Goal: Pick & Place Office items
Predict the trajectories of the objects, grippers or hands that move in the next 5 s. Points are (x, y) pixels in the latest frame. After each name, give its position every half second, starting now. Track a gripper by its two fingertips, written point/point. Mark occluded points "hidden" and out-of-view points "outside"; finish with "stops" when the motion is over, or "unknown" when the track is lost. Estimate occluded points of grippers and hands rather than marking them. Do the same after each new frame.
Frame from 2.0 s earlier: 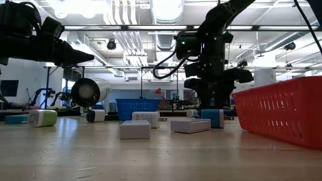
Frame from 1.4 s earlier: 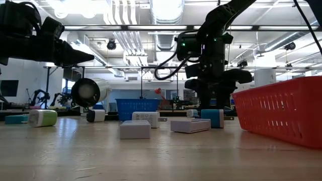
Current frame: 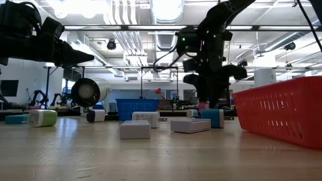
pink and white charger: (205, 108) (197, 39) hidden (246, 10) (249, 26) (248, 29) (247, 23) (247, 21) (265, 54) hidden hidden
right gripper: (203, 104)/(212, 108) (195, 34)/(201, 39) (238, 0)/(245, 0) (245, 6)/(249, 12) (250, 22)/(251, 28) (248, 26)/(250, 30) (248, 18)/(250, 25) (248, 16)/(254, 25) (260, 53)/(276, 56) (267, 91)/(292, 92) (271, 110)/(299, 111)

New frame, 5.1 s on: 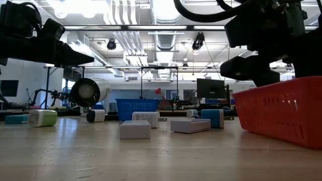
left gripper: (94, 60)/(93, 59) (94, 60)/(93, 59) (94, 60)/(93, 59) (94, 60)/(93, 59) (94, 59)/(93, 57) (95, 57)/(93, 54) (95, 57)/(94, 54) (94, 56)/(93, 53) (91, 48)/(90, 47) (76, 47)/(75, 45) (57, 81)/(58, 80)
right gripper: (272, 113)/(300, 114) (267, 113)/(309, 115) outside outside (257, 0)/(262, 0) (252, 12)/(252, 14) (254, 18)/(253, 20) (257, 21)/(256, 23) (257, 22)/(256, 24) (255, 24)/(254, 26) (255, 24)/(254, 26)

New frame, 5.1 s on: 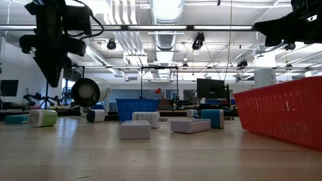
flat teal charger: (17, 119) (17, 119) (18, 119) (18, 119) (22, 118) (22, 110) (23, 110) (44, 95) (87, 56) (105, 33) (95, 34)
left gripper: (54, 87)/(55, 86) (38, 97)/(43, 96) (27, 107)/(39, 104) (16, 118)/(34, 112) (14, 121)/(33, 115) (10, 118)/(33, 111) (19, 119)/(29, 111) (41, 102)/(47, 98) (87, 60)/(90, 56) (106, 37)/(106, 32) (97, 37)/(96, 32)

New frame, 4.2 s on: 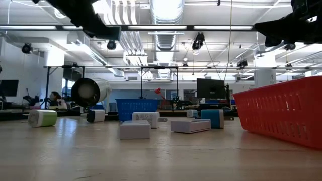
flat teal charger: (110, 33) (101, 34) (92, 34) (82, 34) (82, 34) (80, 12) (113, 15) (129, 53) (142, 88) (144, 103) hidden
left gripper: (112, 37)/(113, 32) (102, 37)/(102, 32) (93, 37)/(92, 32) (84, 37)/(81, 32) (84, 37)/(81, 32) (80, 14)/(79, 10) (115, 16)/(114, 13) (129, 55)/(130, 52) (141, 89)/(143, 86) (143, 104)/(146, 101) (144, 108)/(146, 105)
right gripper: (255, 25)/(254, 27) (255, 26)/(254, 28) (255, 27)/(254, 30) (255, 29)/(254, 31) (254, 30)/(254, 32) stops

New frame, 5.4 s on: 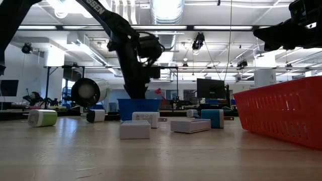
left gripper: (139, 110)/(142, 108) (140, 104)/(143, 102) (135, 70)/(137, 68) (120, 41)/(120, 39) (104, 28)/(103, 26) (93, 31)/(92, 29) (92, 38)/(91, 36) (90, 45)/(89, 43) (90, 49)/(89, 48) stops
right gripper: (254, 31)/(253, 34) (254, 32)/(253, 34) (254, 32)/(253, 34) (254, 32)/(253, 34) (254, 32)/(253, 34) (254, 32)/(253, 34) (253, 32)/(252, 34) (253, 32)/(252, 35) (248, 38)/(247, 40) (235, 53)/(234, 55) (217, 66)/(217, 68)

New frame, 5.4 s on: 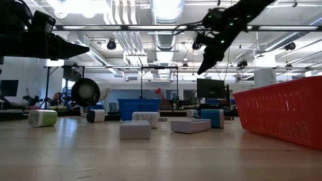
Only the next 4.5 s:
small white and light blue charger: (192, 113) (192, 113) (192, 113) (192, 113) (193, 113) (193, 112) (186, 81) (183, 29) (212, 2) (234, 5)
right gripper: (198, 73)/(199, 74) (194, 86)/(198, 88) (191, 99)/(197, 101) (190, 109)/(198, 113) (192, 114)/(198, 116) (192, 113)/(197, 115) (185, 82)/(188, 84) (181, 30)/(183, 33) (209, 1)/(209, 5) (231, 3)/(230, 9)

